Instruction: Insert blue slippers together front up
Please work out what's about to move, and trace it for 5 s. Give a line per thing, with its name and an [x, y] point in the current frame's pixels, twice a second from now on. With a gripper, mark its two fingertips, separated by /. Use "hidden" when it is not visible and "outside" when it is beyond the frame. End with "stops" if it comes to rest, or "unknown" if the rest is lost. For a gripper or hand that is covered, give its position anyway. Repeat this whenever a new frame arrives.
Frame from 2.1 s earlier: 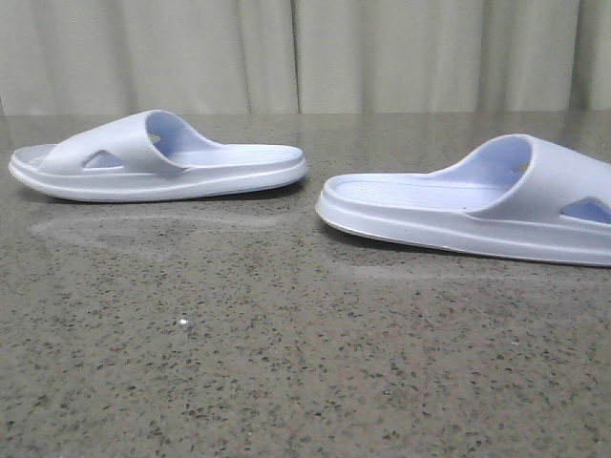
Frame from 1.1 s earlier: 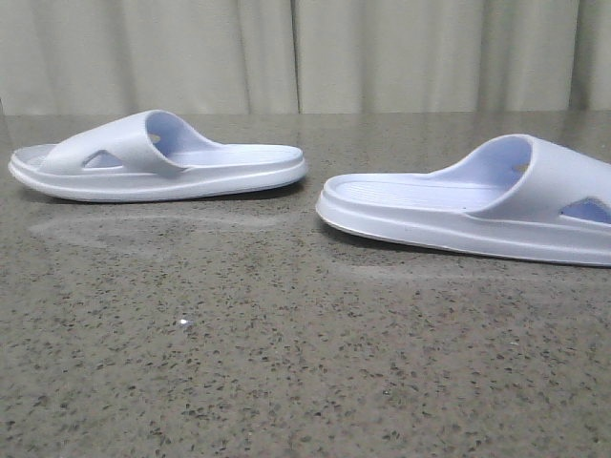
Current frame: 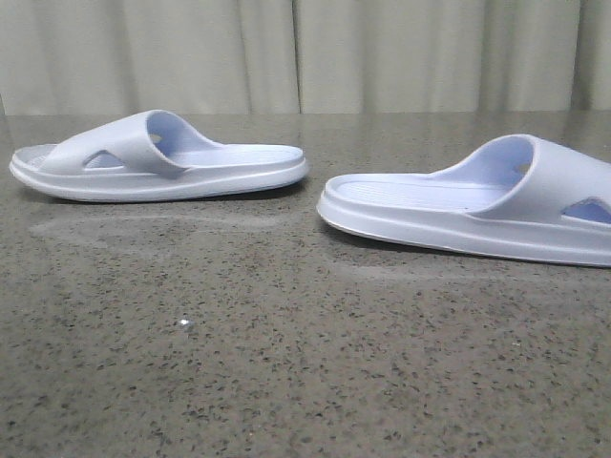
light blue slipper: [158, 162] [158, 162] [158, 162] [158, 162] [158, 162] [158, 162] [165, 160] [175, 148] [187, 116] [199, 83] [220, 82]
light blue slipper: [498, 204] [498, 204] [498, 204] [496, 203] [491, 202] [488, 201] [487, 200] [481, 183] [458, 122] [435, 61] [401, 51]
left gripper: outside outside outside outside outside [31, 107]/[5, 158] [50, 127]/[20, 162] [59, 132]/[36, 149] [65, 92]/[41, 111] [70, 51]/[46, 72] [95, 32]/[70, 55]
right gripper: outside outside outside outside outside outside outside outside outside [564, 17]/[586, 43] [530, 31]/[552, 55]

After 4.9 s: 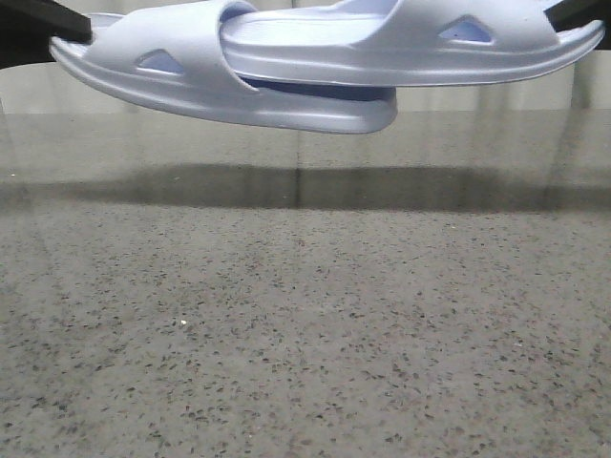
light blue slipper: [220, 73] [220, 116] [215, 114] [219, 135] [222, 156] [225, 173] stops
light blue slipper: [411, 40] [361, 93] [323, 100] [324, 110] [325, 119] [327, 127] [329, 128] stops
left gripper: [90, 32]/[65, 54] [116, 32]/[92, 55] [116, 38]/[92, 59] [116, 64]/[86, 92] [116, 89]/[79, 124] [116, 110]/[74, 150] outside outside outside outside outside
right gripper: [546, 17]/[568, 43] [464, 84]/[487, 103] [411, 96]/[434, 111] [431, 80]/[451, 104] [451, 63]/[467, 96] [467, 50]/[480, 91] outside outside outside outside outside

